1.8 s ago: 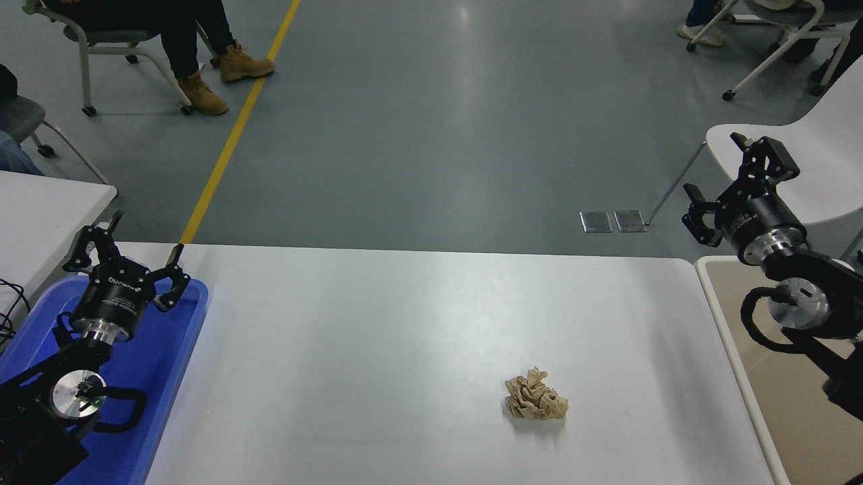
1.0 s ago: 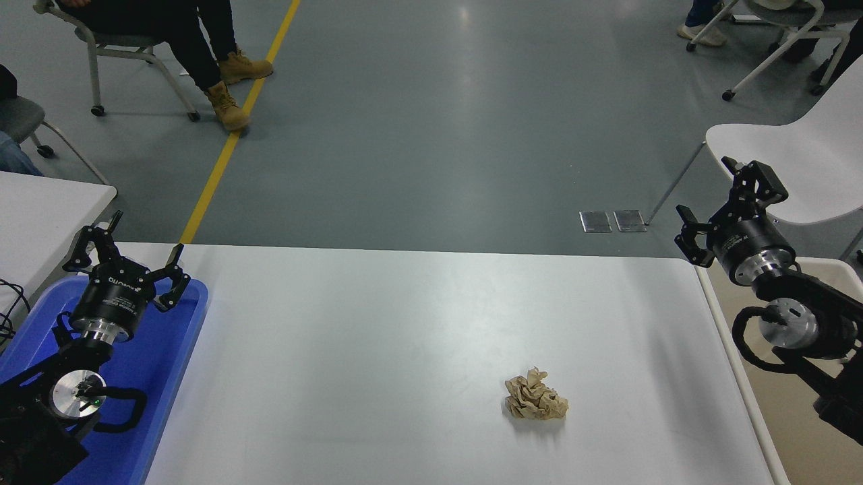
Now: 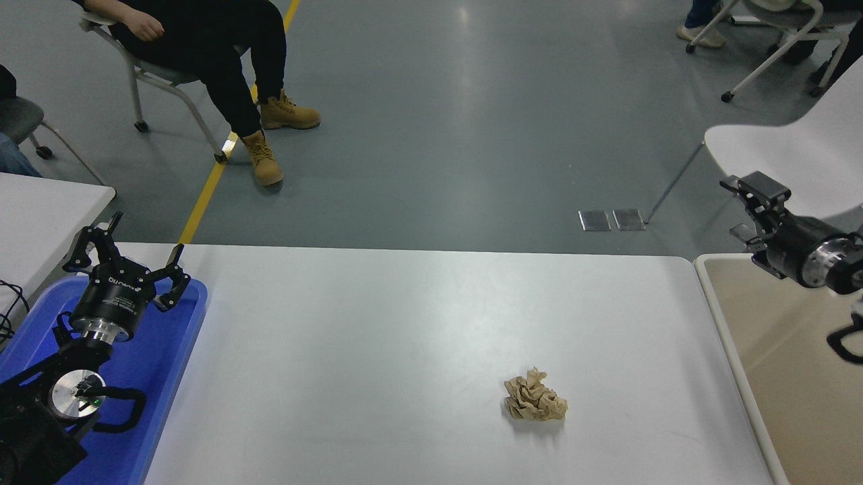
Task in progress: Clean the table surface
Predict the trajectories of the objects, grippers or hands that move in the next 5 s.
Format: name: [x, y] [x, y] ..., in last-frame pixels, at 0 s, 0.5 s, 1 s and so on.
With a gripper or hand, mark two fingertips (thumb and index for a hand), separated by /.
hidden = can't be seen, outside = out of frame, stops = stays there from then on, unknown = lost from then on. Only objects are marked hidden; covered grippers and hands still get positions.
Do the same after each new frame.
crumpled brown paper ball: [537, 396] [537, 396] [537, 396] [537, 396] [537, 396] [537, 396] [537, 396] [543, 401] [553, 404] [557, 396] [537, 350]
left hand: [162, 28]/[156, 38] [218, 39]/[211, 48] [216, 92]/[208, 101] [222, 112]/[214, 122] [232, 153]/[225, 166] [228, 160]/[221, 172] [235, 123]/[229, 135] [254, 94]/[247, 105] [272, 79]/[264, 90] [300, 91]/[295, 104] [357, 113]/[353, 126]
right hand: outside [244, 20]/[252, 28] [272, 48]/[280, 55] [285, 65]/[293, 71] [306, 91]/[315, 98] [321, 101]/[329, 108] [324, 103]/[330, 110] [333, 98]/[337, 104] [343, 86]/[347, 93] [390, 96]/[396, 102] [449, 98]/[454, 106]
robot's right gripper: [725, 176]/[729, 222] [661, 178]/[702, 191] [556, 257]/[597, 237] [535, 361]/[567, 326] [530, 410]/[559, 373] [521, 419]/[551, 383] [512, 412]/[544, 379] [519, 418]/[552, 388] [530, 405]/[531, 404] [535, 394]/[535, 394] [517, 350]/[517, 350]

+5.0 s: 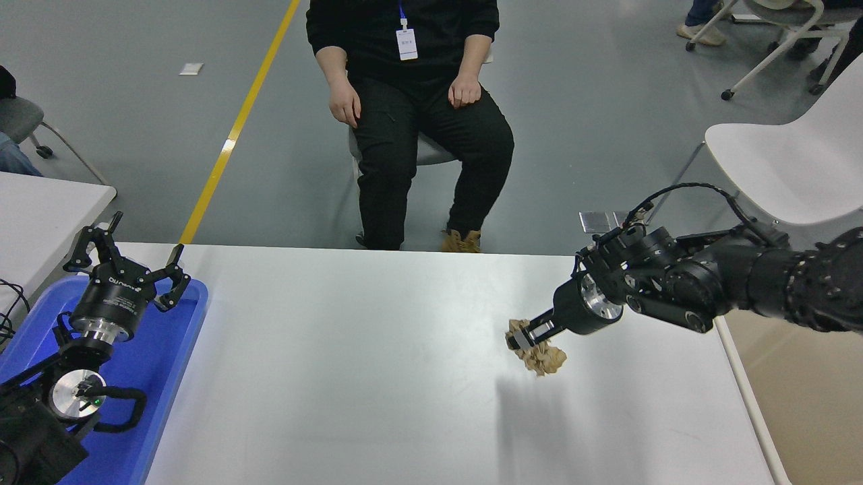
crumpled brown paper ball: [537, 349] [510, 259] [559, 156] [716, 104] [820, 148] [850, 211] [855, 279] [830, 340] [809, 362] [812, 375] hidden
left hand: [359, 113]/[355, 127] [430, 142]/[423, 153] [512, 162]/[504, 173] [596, 179]/[588, 191] [623, 197]/[615, 209] [630, 199]/[622, 211] [593, 198]/[586, 210] [513, 206]/[504, 219] [433, 204]/[426, 216] [362, 186]/[356, 197] [300, 154]/[295, 165]
right hand: [450, 98]/[456, 106] [504, 102]/[514, 112] [545, 98]/[557, 108] [595, 102]/[608, 109] [597, 112]/[611, 119] [599, 113]/[612, 120] [580, 114]/[593, 121] [540, 125]/[552, 133] [494, 134]/[504, 143] [448, 136]/[455, 144] [392, 127]/[396, 134]
robot's right gripper: [516, 348]/[516, 348] [490, 251]/[490, 251] [557, 132]/[557, 132] [703, 83]/[703, 83] [838, 120]/[838, 120] outside outside [854, 331]/[854, 331] [828, 354]/[828, 354] [836, 342]/[841, 393] [836, 346]/[841, 398]

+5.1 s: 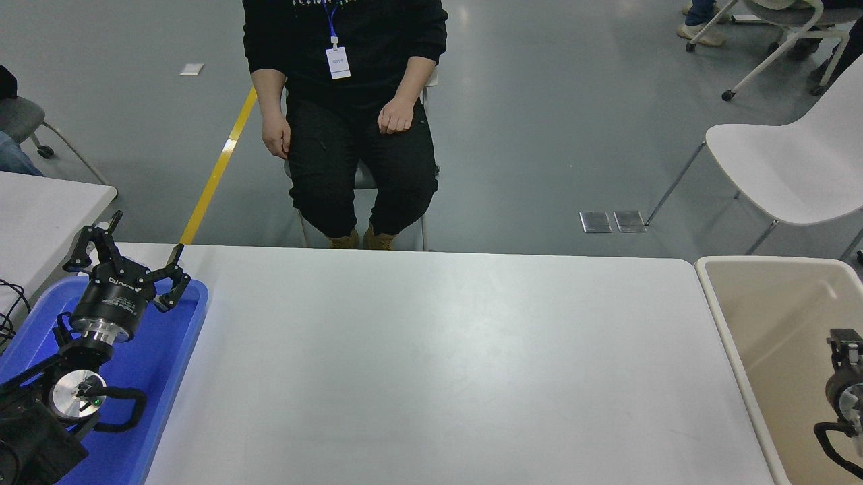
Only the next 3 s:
left hand: [289, 147]/[283, 158] [257, 115]/[251, 127] [242, 86]/[234, 96] [238, 63]/[229, 73] [240, 51]/[231, 60] stops
right hand: [380, 125]/[384, 132] [338, 112]/[342, 120] [305, 95]/[310, 103] [286, 80]/[291, 89] [280, 73]/[286, 81] stops
robot's right gripper: [835, 340]/[840, 392] outside outside/[838, 181] [854, 46]/[794, 102] [769, 95]/[719, 141] [720, 157]/[675, 195] [695, 179]/[651, 214]

